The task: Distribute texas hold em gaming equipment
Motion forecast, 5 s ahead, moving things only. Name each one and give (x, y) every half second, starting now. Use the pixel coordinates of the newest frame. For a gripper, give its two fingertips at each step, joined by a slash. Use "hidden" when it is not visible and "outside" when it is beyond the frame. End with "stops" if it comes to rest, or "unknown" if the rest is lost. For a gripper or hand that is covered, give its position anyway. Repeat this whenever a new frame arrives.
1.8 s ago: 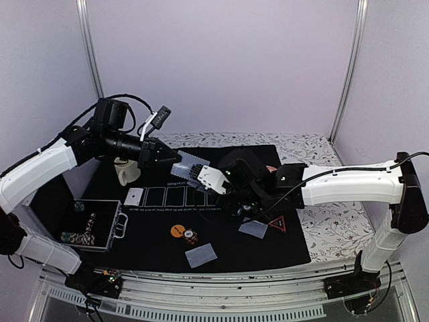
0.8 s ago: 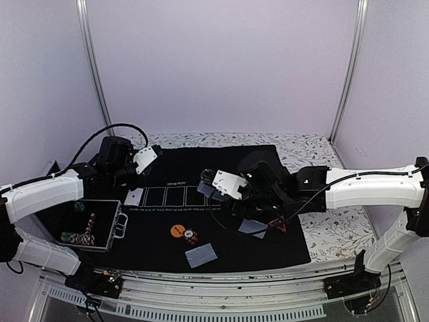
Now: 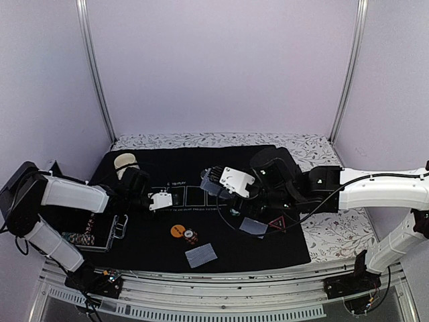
left gripper: (154, 203)/(153, 205) (153, 200)/(152, 203) (154, 200)/(152, 202) (155, 200)/(154, 204) (156, 199)/(153, 204) (155, 191)/(151, 195) (155, 181)/(150, 181) (158, 187)/(154, 187) (161, 191)/(157, 190) (161, 189)/(157, 188) (158, 185)/(154, 184)

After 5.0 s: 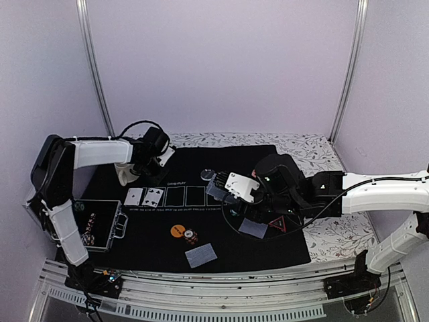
queen face card: (219, 188) (219, 188) (219, 188) (218, 187) (217, 185) (216, 187) (215, 191) (198, 195) (190, 210) (190, 216) (190, 216)
left gripper: (159, 184)/(154, 183) (153, 193)/(148, 193) (147, 203)/(143, 203) (154, 185)/(151, 188) (163, 164)/(160, 170) (190, 162)/(188, 171) (206, 171)/(202, 184) (206, 174)/(202, 185) (196, 168)/(192, 176) (188, 193)/(184, 198) (184, 215)/(181, 218)

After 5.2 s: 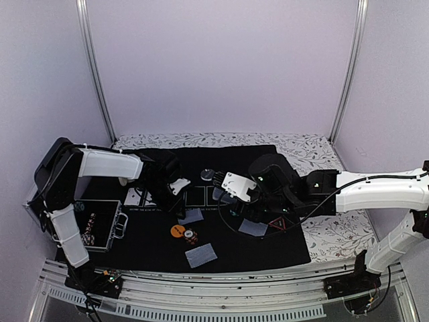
queen face card: (190, 216) (190, 216) (193, 216) (184, 200) (171, 178) (180, 190) (182, 198) (179, 198) (174, 197) (171, 195) (171, 195)
left gripper: (184, 215)/(182, 218) (184, 212)/(181, 215) (184, 212)/(181, 214) (176, 198)/(173, 201) (166, 182)/(163, 184) (178, 198)/(175, 200) (186, 212)/(182, 214) (189, 210)/(185, 211) (185, 204)/(181, 205) (185, 198)/(180, 199) (152, 188)/(147, 189)

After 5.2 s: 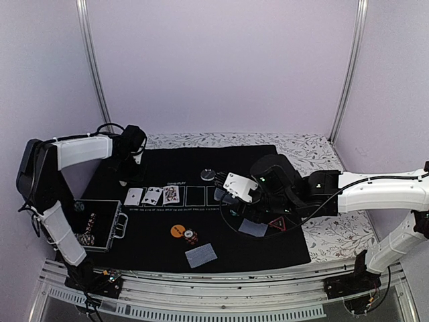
left gripper: (139, 185)/(134, 185) (141, 193)/(136, 193) (142, 198)/(137, 198) (143, 201)/(139, 200) (148, 196)/(143, 195) (154, 193)/(150, 192) (164, 194)/(159, 193) (173, 195)/(169, 194) (177, 195)/(173, 195) (166, 193)/(162, 192) (165, 195)/(161, 194)

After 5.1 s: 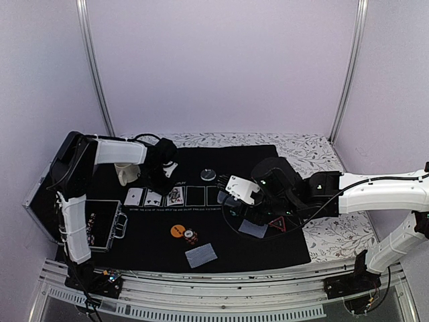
left gripper: (166, 195)/(162, 195) (169, 193)/(165, 192) (170, 192)/(166, 191) (178, 176)/(173, 176) (186, 186)/(181, 186) (185, 183)/(180, 183) (182, 161)/(183, 167) (182, 142)/(194, 156) (199, 157)/(206, 171) (215, 173)/(217, 185) (220, 177)/(220, 188)

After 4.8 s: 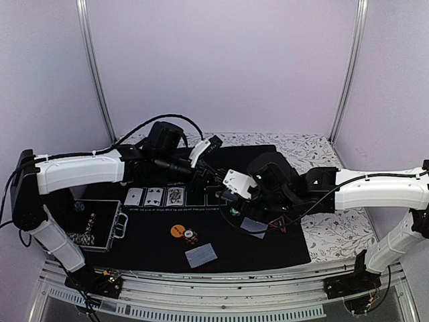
blue-backed playing card: (227, 193) (226, 192) (224, 191) (222, 190) (221, 189) (221, 190) (220, 190) (220, 190) (221, 191) (219, 190) (209, 175)
left gripper: (220, 177)/(221, 189) (219, 177)/(219, 188) (219, 176)/(217, 185) (218, 176)/(216, 184) (217, 176)/(214, 183) (217, 177)/(214, 184) (217, 177)/(214, 185) (215, 174)/(212, 179) (217, 176)/(214, 182) (218, 178)/(214, 183) (205, 164)/(203, 168)

